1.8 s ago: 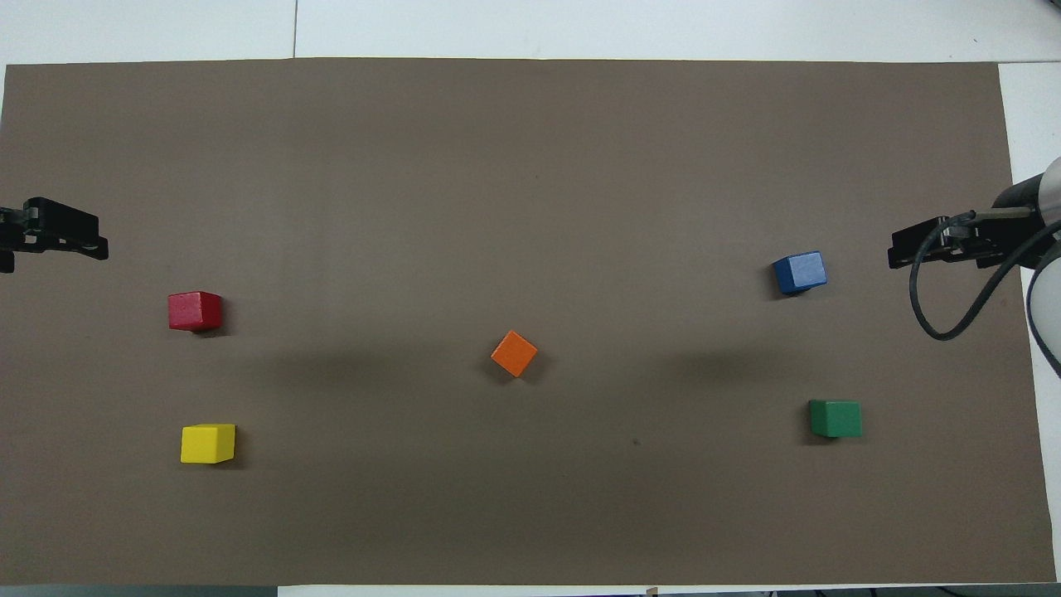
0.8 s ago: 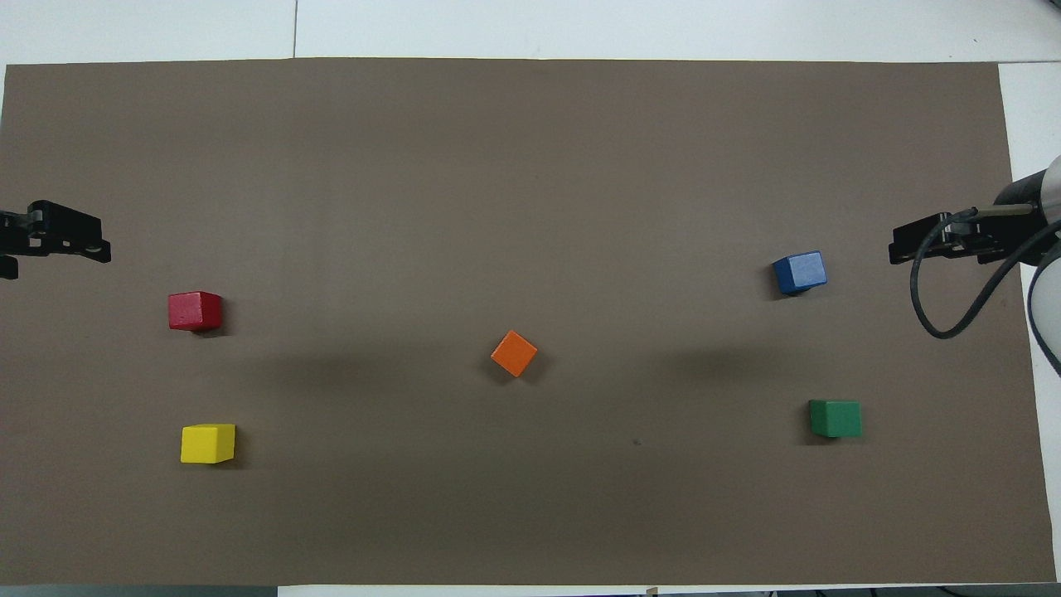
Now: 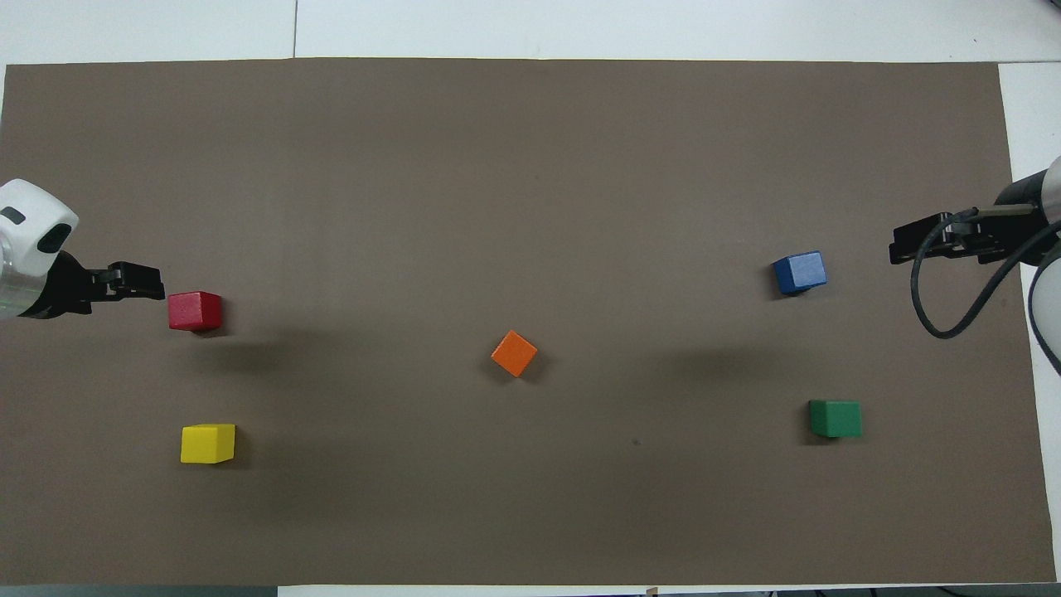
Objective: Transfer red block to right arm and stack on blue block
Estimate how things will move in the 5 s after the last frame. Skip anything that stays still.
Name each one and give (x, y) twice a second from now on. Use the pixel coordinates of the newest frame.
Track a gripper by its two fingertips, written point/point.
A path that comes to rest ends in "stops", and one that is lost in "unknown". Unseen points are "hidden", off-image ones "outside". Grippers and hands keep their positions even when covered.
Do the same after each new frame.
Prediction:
red block: (196, 312) (196, 312) (196, 312) (196, 312) (189, 313) (197, 294) (230, 253) (313, 238) (381, 243) (456, 256) (520, 265)
robot's left gripper: (156, 290)/(87, 304) (187, 298)/(125, 311) (205, 304)/(145, 316) (216, 305)/(158, 316) (208, 310)/(174, 317) (218, 282)/(188, 304) (248, 230)/(235, 271) (328, 216)/(324, 261) (397, 220)/(399, 267) (484, 234)/(486, 282) (538, 232)/(547, 280)
robot's right gripper: (980, 253)/(897, 253) (980, 253)/(897, 253) (978, 253)/(896, 254) (975, 256)/(892, 257) (973, 257)/(891, 257) (948, 259)/(871, 258) (837, 251)/(806, 238) (750, 287)/(780, 268) (712, 271)/(776, 248) (655, 266)/(714, 240) (613, 267)/(659, 244)

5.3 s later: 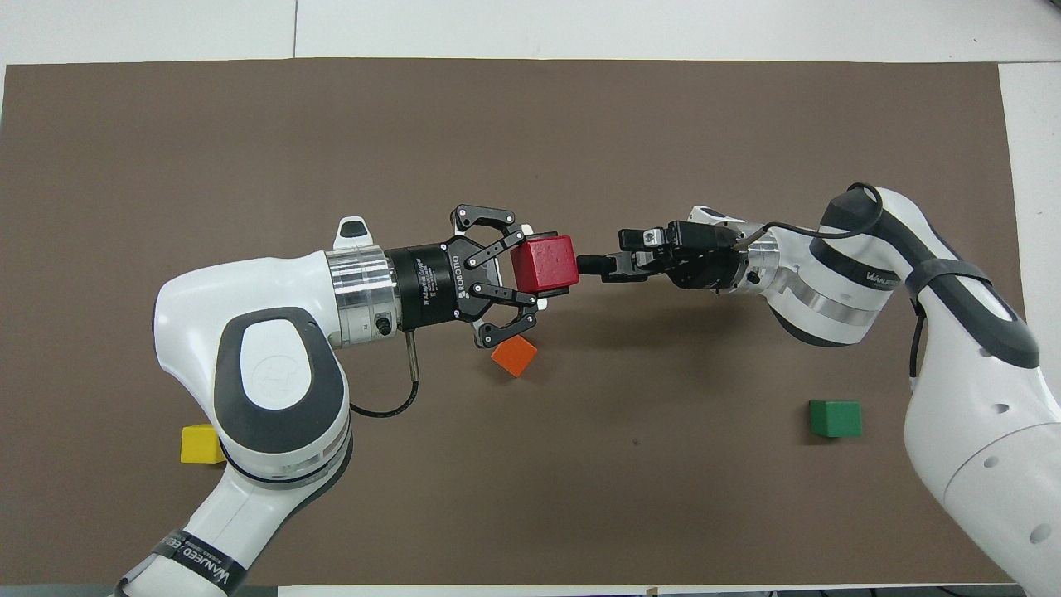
red block: (544, 264) (539, 261) (537, 260) (536, 264) (535, 264) (535, 265) (531, 266) (526, 268) (521, 271) (521, 258) (549, 224)
robot's left gripper: (552, 236)/(562, 283) (545, 235)/(556, 281) (543, 235)/(555, 280) (542, 238)/(553, 283) (541, 238)/(553, 283) (541, 240)/(552, 285) (540, 241)/(551, 286) (533, 241)/(545, 285) (523, 228)/(543, 304) (471, 212)/(490, 288) (390, 260)/(383, 332)
robot's right gripper: (579, 262)/(618, 240) (567, 264)/(604, 242) (547, 258)/(577, 243) (546, 254)/(576, 242) (533, 265)/(562, 249) (523, 276)/(550, 254) (514, 279)/(536, 260) (510, 273)/(524, 259) (501, 278)/(514, 264) (502, 269)/(514, 255) (532, 224)/(533, 200)

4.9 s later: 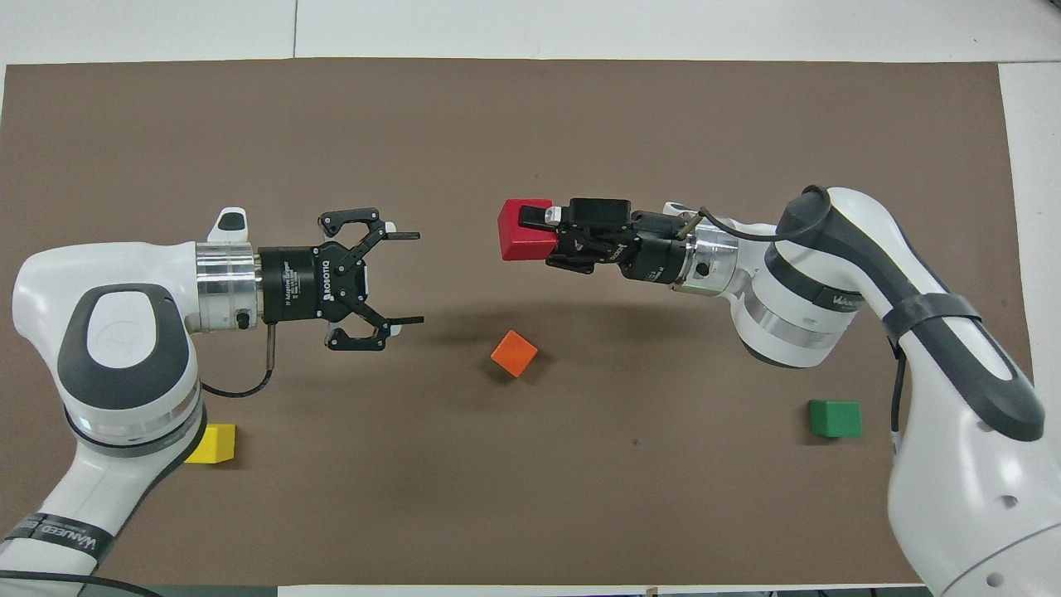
red block: (529, 231) (596, 210) (730, 234) (800, 253) (824, 238) (813, 255) (815, 265) stops
robot's left gripper: (414, 238)/(418, 313) (340, 299)/(307, 356) (220, 321)/(156, 345) (167, 307)/(92, 327) (154, 313)/(74, 332) (147, 315)/(67, 335) (133, 276)/(52, 296) (133, 265)/(52, 285) (139, 277)/(58, 296) (115, 275)/(32, 297) (115, 276)/(30, 297)
robot's right gripper: (514, 236)/(522, 215) (593, 218)/(580, 194) (737, 236)/(707, 228) (812, 249)/(776, 251) (840, 229)/(802, 232) (820, 252)/(784, 254) (825, 262)/(789, 264) (836, 264)/(800, 266) stops

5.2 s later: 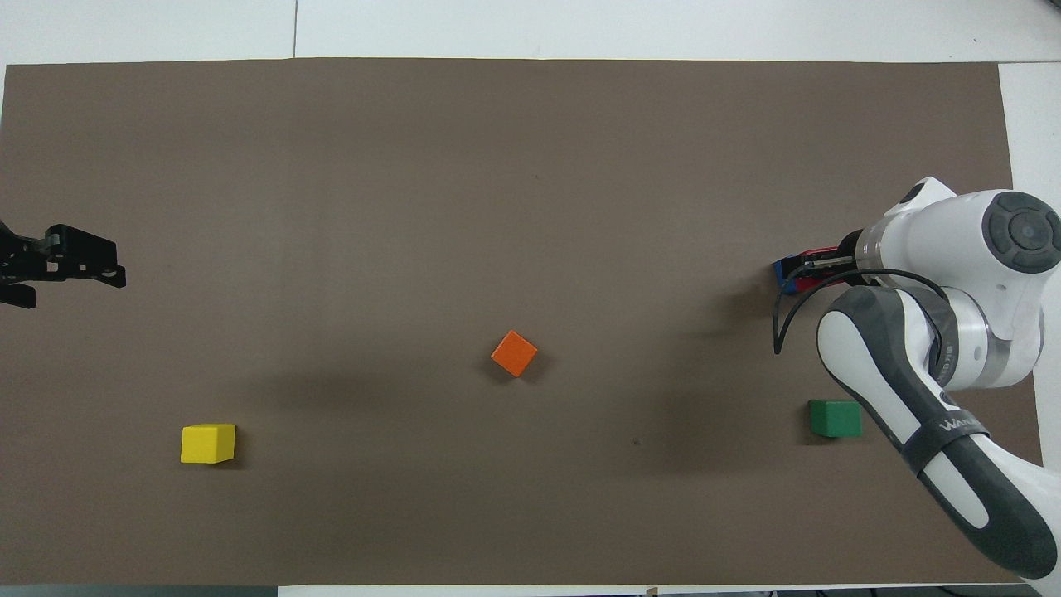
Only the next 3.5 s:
robot's right gripper: (844, 264)/(790, 269) (855, 265)/(793, 270) (905, 256)/(834, 261) (970, 281)/(887, 287) (980, 279)/(897, 287) (988, 280)/(904, 286) (988, 278)/(904, 285) (989, 269)/(905, 276)

